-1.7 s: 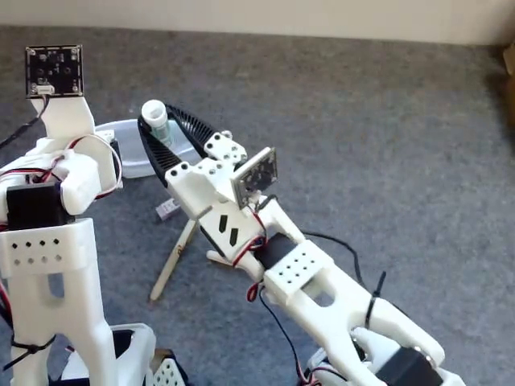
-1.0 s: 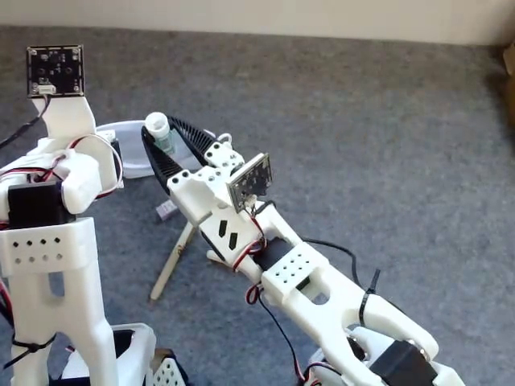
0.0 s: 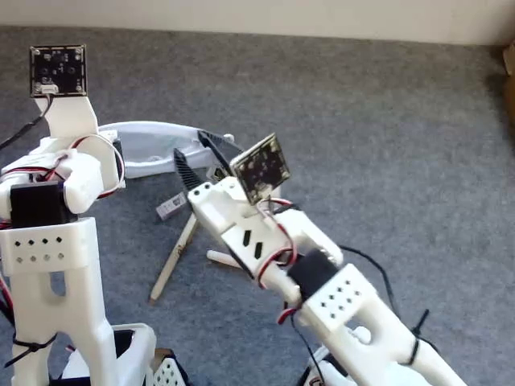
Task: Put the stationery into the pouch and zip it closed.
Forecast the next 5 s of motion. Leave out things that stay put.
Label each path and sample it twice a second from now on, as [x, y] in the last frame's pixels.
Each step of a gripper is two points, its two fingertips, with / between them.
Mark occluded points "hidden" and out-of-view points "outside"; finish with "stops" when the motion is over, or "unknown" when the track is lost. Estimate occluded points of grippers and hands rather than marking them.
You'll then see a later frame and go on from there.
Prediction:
white mesh zipper pouch: [159, 149] [153, 147] [147, 146] [143, 146] [142, 145] [142, 145] [142, 145] [148, 146] [151, 146] [155, 147] [157, 148]
pastel pink and blue pen: [261, 268] [261, 268] [261, 268] [261, 268] hidden [261, 268] [259, 275] hidden hidden hidden [170, 140]
left gripper: [93, 157]/[102, 156] [85, 157]/[95, 156] [78, 157]/[87, 155] [73, 157]/[82, 155] [72, 158]/[81, 155] [72, 158]/[81, 155] [72, 158]/[81, 155] [79, 157]/[89, 155] [84, 157]/[93, 156] [88, 157]/[98, 156] [91, 157]/[101, 156]
right gripper: [176, 150]/[199, 131] [216, 178]/[236, 164] [244, 207]/[263, 196] [230, 239]/[249, 226] [220, 256]/[239, 240] [219, 265]/[234, 248] [223, 259]/[231, 249] [219, 243]/[228, 234] [196, 202]/[210, 193] [174, 162]/[192, 153] [161, 118]/[185, 110]

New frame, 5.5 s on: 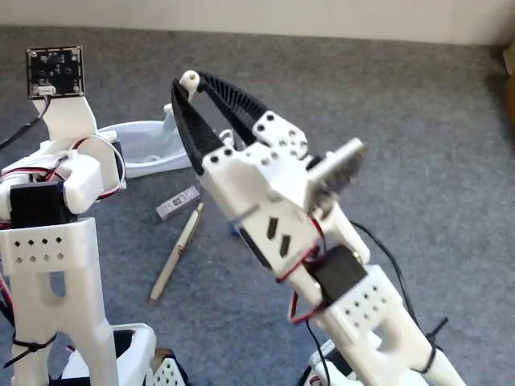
green and white glue stick: hidden [163, 144] [157, 146] [147, 147] [141, 147] [138, 146] [134, 145] stops
left gripper: [92, 157]/[101, 156] [92, 157]/[102, 156] [93, 157]/[102, 156] [93, 157]/[102, 156] [89, 157]/[98, 155] [85, 157]/[95, 155] [81, 157]/[91, 155] stops
right gripper: [175, 80]/[199, 74] [176, 93]/[198, 84] [181, 117]/[202, 98] [182, 117]/[204, 98] [208, 166]/[231, 149] [224, 197]/[247, 181] [237, 220]/[258, 204] [243, 238]/[261, 220] [241, 241]/[258, 224] [240, 237]/[254, 223] [238, 232]/[250, 221]

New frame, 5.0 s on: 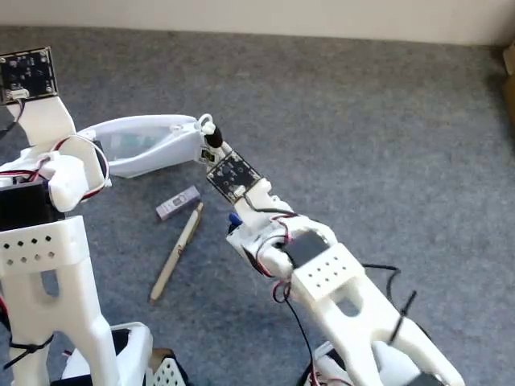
white mesh zipper pouch: [147, 146] [151, 146] [154, 147] [154, 147] [154, 147] [154, 147] [154, 147] [154, 147] [154, 147] [141, 146] [132, 142]
green and white glue stick: [133, 145] [136, 145] [138, 146] [138, 146] [138, 146] [138, 146] [138, 146] [138, 146] [138, 146] [125, 145] [117, 143]
blue pen: [266, 249] [240, 225] [218, 198] [203, 162] [190, 132] [179, 127] [169, 121] [160, 129] [153, 156] hidden hidden
left gripper: [80, 157]/[89, 155] [84, 157]/[94, 155] [88, 157]/[97, 155] [88, 157]/[97, 155] [88, 157]/[97, 155] [88, 157]/[97, 155] [88, 157]/[97, 155] [88, 157]/[97, 155] [88, 157]/[97, 155] [71, 159]/[80, 157] [64, 160]/[73, 157]
right gripper: [238, 232]/[249, 221] [215, 206]/[230, 195] [195, 179]/[215, 167] [190, 145]/[214, 129] [182, 117]/[209, 98] [164, 114]/[187, 96] [146, 110]/[165, 94] [139, 113]/[157, 95] [149, 127]/[170, 101] [159, 154]/[180, 129] [174, 176]/[196, 159]

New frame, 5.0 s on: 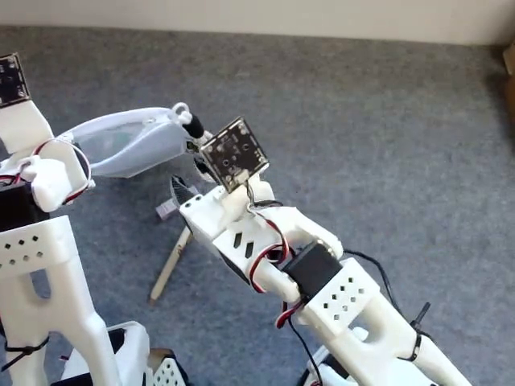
cream pen: [176, 253] [176, 253] [176, 253] [176, 253] [180, 256] [193, 268] [207, 281] [217, 291] [220, 299] [215, 290] [194, 262]
right gripper: [174, 176]/[196, 159] [180, 202]/[203, 194] [180, 226]/[204, 224] [178, 232]/[201, 232] [182, 235]/[204, 235] [192, 241]/[209, 241] [202, 248]/[214, 247] [206, 255]/[218, 253] [201, 261]/[214, 257] [196, 253]/[210, 247] [182, 232]/[197, 222]

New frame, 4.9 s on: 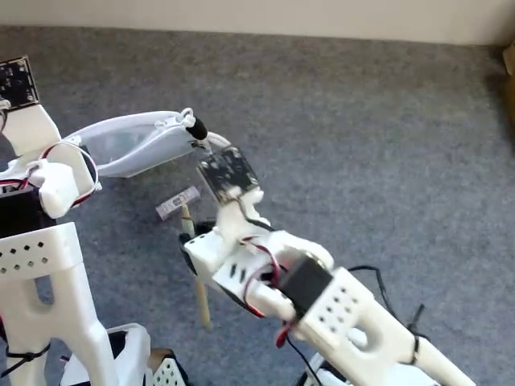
white mesh zipper pouch: [137, 143] [144, 145] [149, 146] [149, 146] [149, 146] [149, 147] [150, 149] [153, 150] stops
green and white glue stick: [122, 143] [129, 145] [134, 146] [134, 146] [134, 146] [134, 147] [135, 147] [138, 148] stops
cream pen: [196, 268] [184, 239] [179, 219] [185, 213] [201, 185] [200, 131] [185, 119] [169, 139] [157, 156] stops
left gripper: [70, 161]/[80, 158] [79, 160]/[88, 158] [84, 159]/[93, 158] [84, 159]/[93, 158] [84, 159]/[93, 158] [84, 161]/[93, 159] [86, 161]/[95, 160] [89, 161]/[99, 159] stops
right gripper: [183, 236]/[198, 227] [178, 213]/[195, 203] [180, 200]/[199, 188] [195, 201]/[213, 186] [216, 178]/[238, 166] [213, 120]/[236, 111] [190, 103]/[213, 89] [166, 123]/[189, 99] [151, 142]/[176, 112] [176, 163]/[203, 131] [182, 184]/[206, 156]

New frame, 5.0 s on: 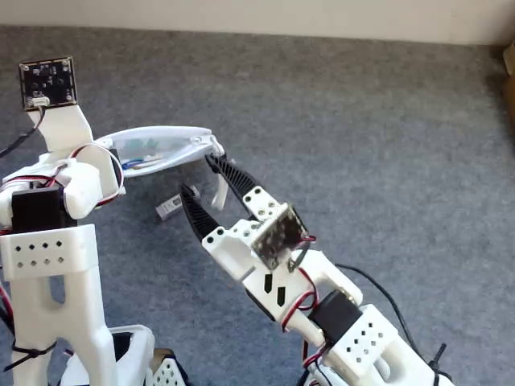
white mesh zipper pouch: [154, 150] [148, 148] [148, 148] [148, 146] [147, 145] stops
green and white glue stick: [140, 148] [134, 146] [134, 146] [134, 145] stops
blue pen: [150, 158] [143, 157] [143, 157] [143, 156] stops
small lilac eraser: [178, 203] [178, 203] [178, 203] [178, 203] [179, 204] [182, 208] [184, 212] [184, 211] [185, 212] [196, 218] [196, 217]
left gripper: [92, 161]/[101, 159] [84, 160]/[93, 158] stops
right gripper: [182, 184]/[206, 156] [173, 220]/[197, 196] [172, 207]/[200, 201] [175, 200]/[199, 206] [178, 196]/[199, 209] [181, 199]/[200, 212] [185, 201]/[202, 215] [181, 200]/[200, 214] [184, 202]/[200, 215] [193, 207]/[207, 216] [192, 208]/[206, 213]

